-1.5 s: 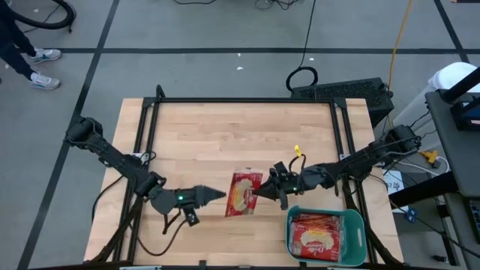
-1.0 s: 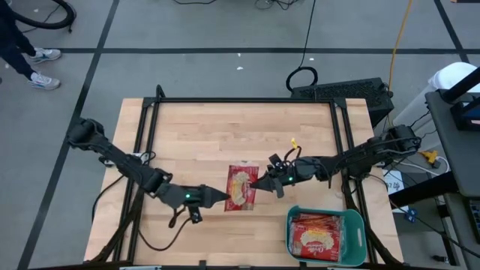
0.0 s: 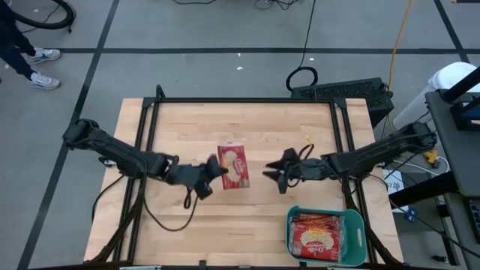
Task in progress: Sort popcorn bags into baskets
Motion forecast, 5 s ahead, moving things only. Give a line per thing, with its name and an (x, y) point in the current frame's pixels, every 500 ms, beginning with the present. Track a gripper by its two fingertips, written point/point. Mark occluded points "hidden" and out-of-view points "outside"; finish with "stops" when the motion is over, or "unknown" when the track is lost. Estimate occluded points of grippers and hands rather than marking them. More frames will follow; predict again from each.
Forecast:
red popcorn bag: (233, 166) (232, 173) (230, 180) (229, 184) (240, 192) (265, 204) (302, 223) (314, 234) (316, 239) stops
robot's left gripper: (228, 172)/(228, 173) (230, 176)/(230, 176) (224, 177)/(224, 178) (222, 185)/(221, 187) (223, 174)/(222, 183) (222, 162)/(223, 180) (222, 164)/(223, 181) (222, 164)/(223, 181) (222, 157)/(225, 174) stops
robot's right gripper: (261, 173)/(263, 167) (265, 177)/(270, 167) (249, 188)/(253, 177) (237, 191)/(239, 185) (248, 192)/(248, 192) (269, 211)/(270, 210) (313, 224)/(313, 223) (323, 231)/(323, 230) (325, 229)/(325, 228) (326, 225)/(327, 225) (321, 240)/(322, 237)

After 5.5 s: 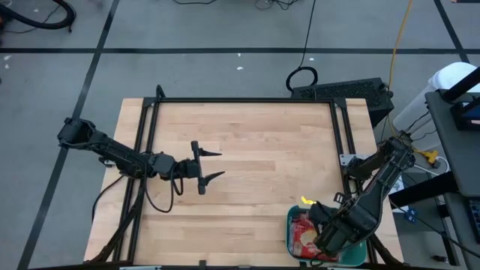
robot's right gripper: (330, 225)/(330, 225) (321, 225)/(322, 225) (318, 225)/(319, 224) (318, 241)/(319, 240) (314, 252)/(317, 245) (315, 256)/(320, 245) (320, 253)/(324, 242) (319, 238)/(320, 237) (316, 242)/(316, 242) (309, 251)/(310, 251) (307, 252)/(307, 252)

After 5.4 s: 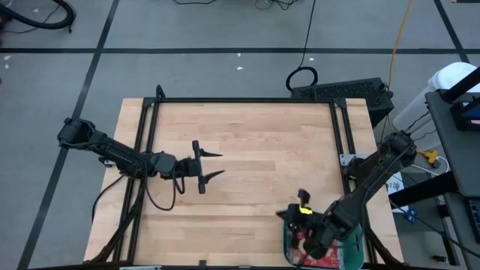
robot's left gripper: (223, 156)/(225, 171) (225, 149)/(225, 152) (220, 157)/(220, 158) (210, 144)/(210, 144) (207, 141)/(207, 141) (203, 146)/(203, 146) (201, 149)/(201, 150) (197, 149)/(197, 149) stops
robot's right gripper: (277, 216)/(277, 216) (256, 184)/(256, 184) (265, 161)/(265, 161) (276, 158)/(276, 158) (282, 154)/(282, 154) (282, 155)/(282, 154) (283, 156)/(283, 156) (288, 155)/(288, 155) (294, 153)/(294, 153) (300, 153)/(300, 153) (301, 153)/(301, 153)

